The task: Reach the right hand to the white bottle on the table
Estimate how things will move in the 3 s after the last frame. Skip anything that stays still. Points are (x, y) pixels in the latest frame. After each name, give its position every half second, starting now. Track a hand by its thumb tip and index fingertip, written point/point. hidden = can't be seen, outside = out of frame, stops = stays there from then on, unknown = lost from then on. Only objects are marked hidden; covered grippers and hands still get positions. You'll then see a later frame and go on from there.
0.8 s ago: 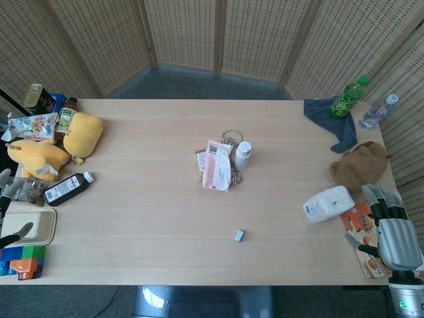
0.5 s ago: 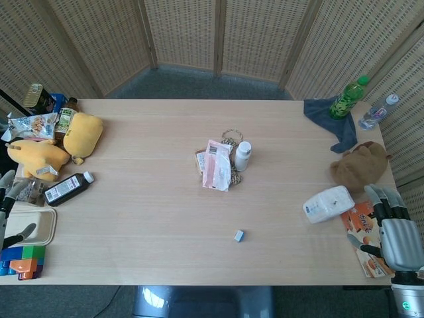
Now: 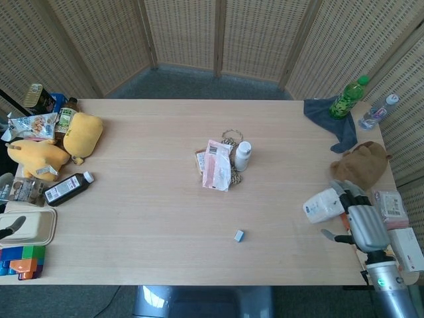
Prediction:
right robot hand: (322, 231)/(331, 182) (282, 204)/(285, 160) (269, 184)/(276, 144) (252, 168)/(264, 136) (241, 165)/(255, 135) (234, 162)/(248, 136) (238, 158)/(247, 142)

